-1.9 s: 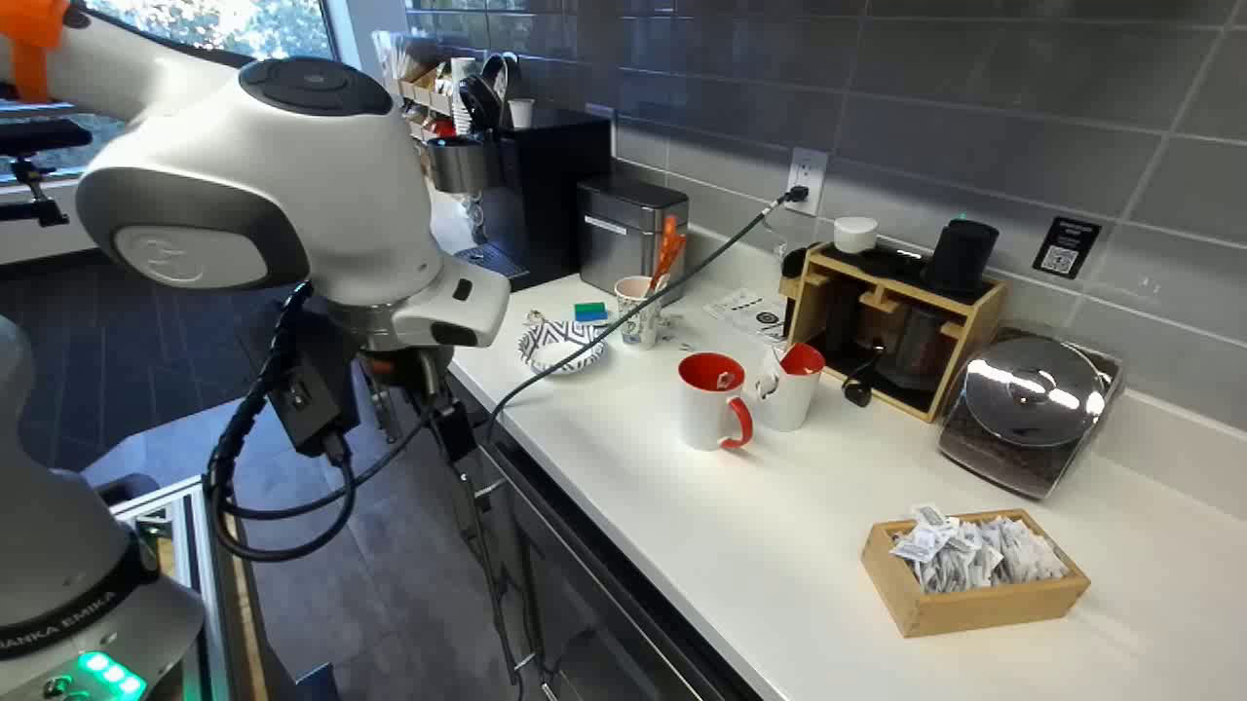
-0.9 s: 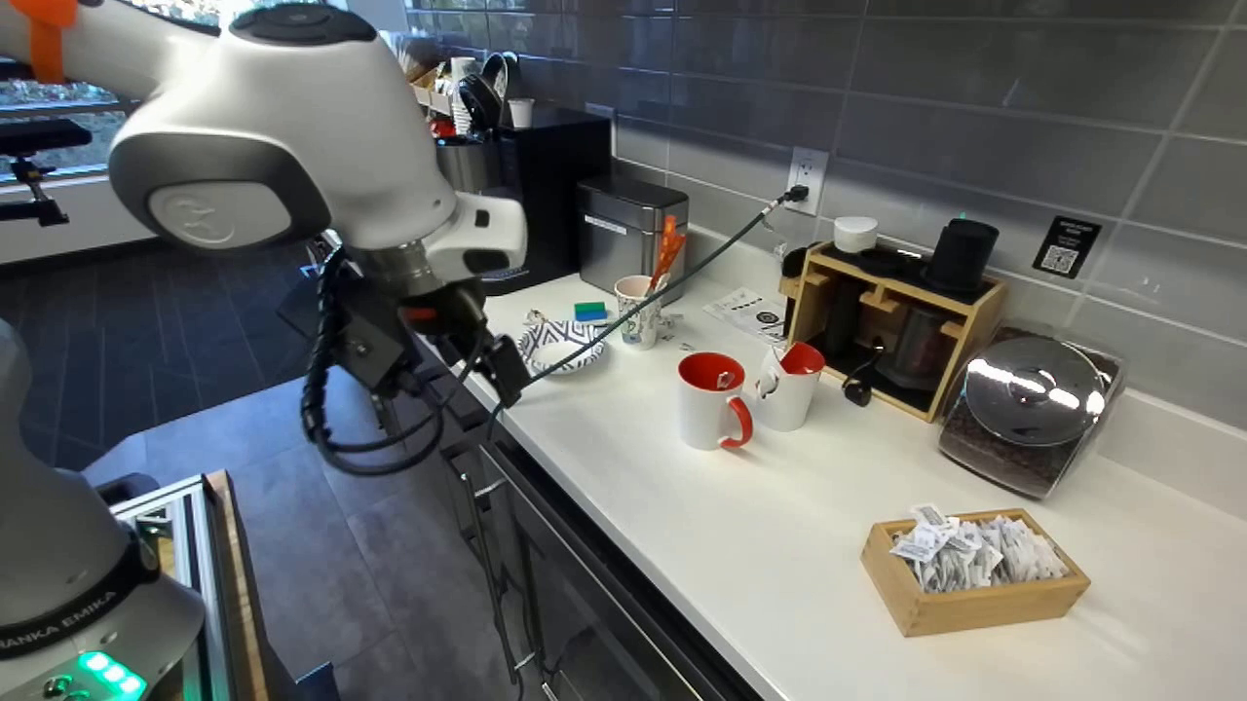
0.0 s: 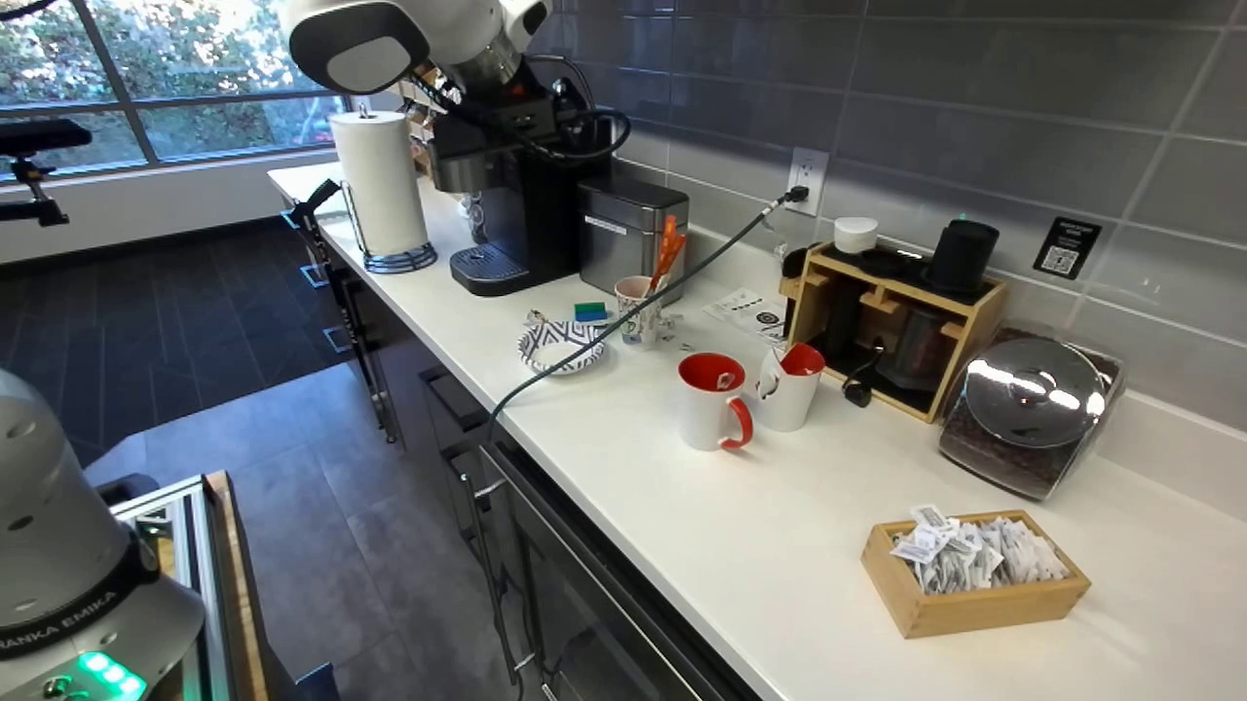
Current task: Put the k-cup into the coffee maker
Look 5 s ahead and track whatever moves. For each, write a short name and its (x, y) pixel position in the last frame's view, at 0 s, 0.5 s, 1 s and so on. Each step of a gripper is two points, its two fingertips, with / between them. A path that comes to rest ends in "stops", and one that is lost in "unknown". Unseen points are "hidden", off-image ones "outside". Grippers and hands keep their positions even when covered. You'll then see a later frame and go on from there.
gripper: (575, 143)/(516, 155) (568, 119)/(512, 135) (535, 40)/(486, 65) (546, 102)/(498, 113) (542, 102)/(494, 111) (550, 103)/(503, 104) (544, 98)/(497, 97) (545, 100)/(499, 99) (541, 97)/(495, 97) (542, 101)/(499, 101) (536, 102)/(510, 102)

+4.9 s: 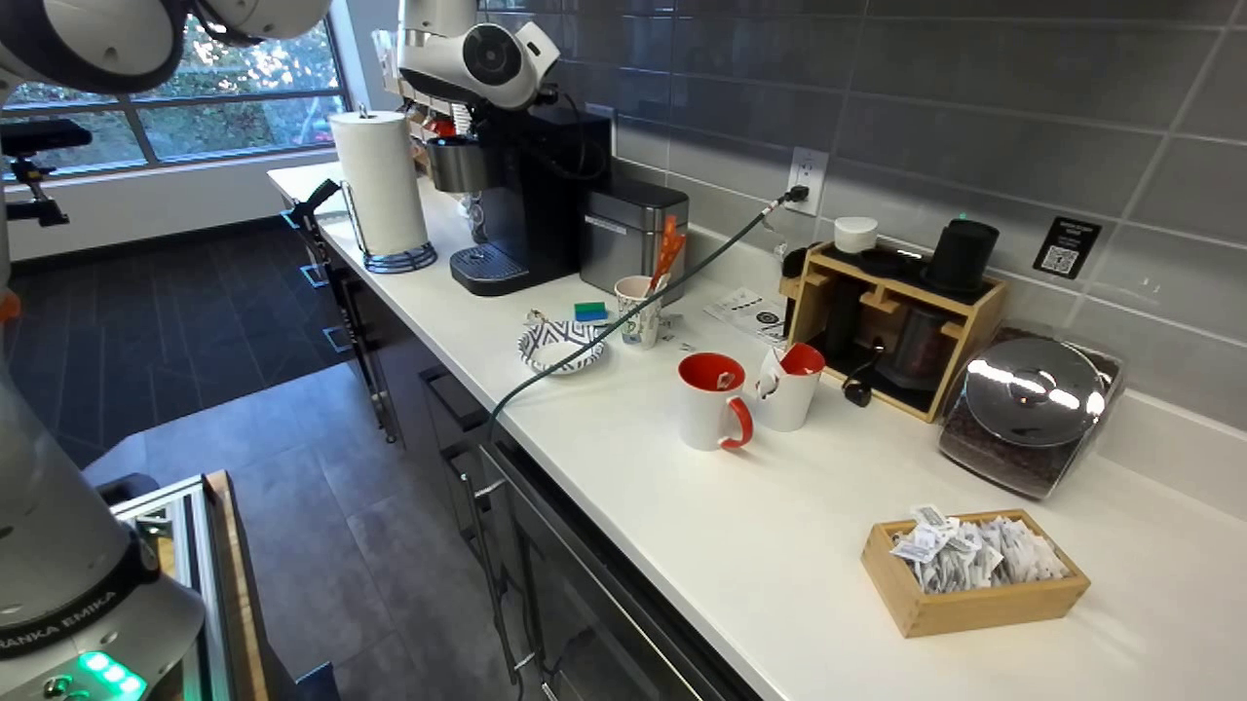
gripper: (535, 102)/(510, 102) (532, 88)/(506, 88) (498, 69)/(471, 68) (471, 72)/(443, 72) (459, 83)/(431, 83) (436, 101)/(409, 102) (458, 73)/(434, 77) (454, 102)/(431, 103) (462, 102)/(439, 102) (460, 115)/(438, 114) (468, 110)/(446, 109)

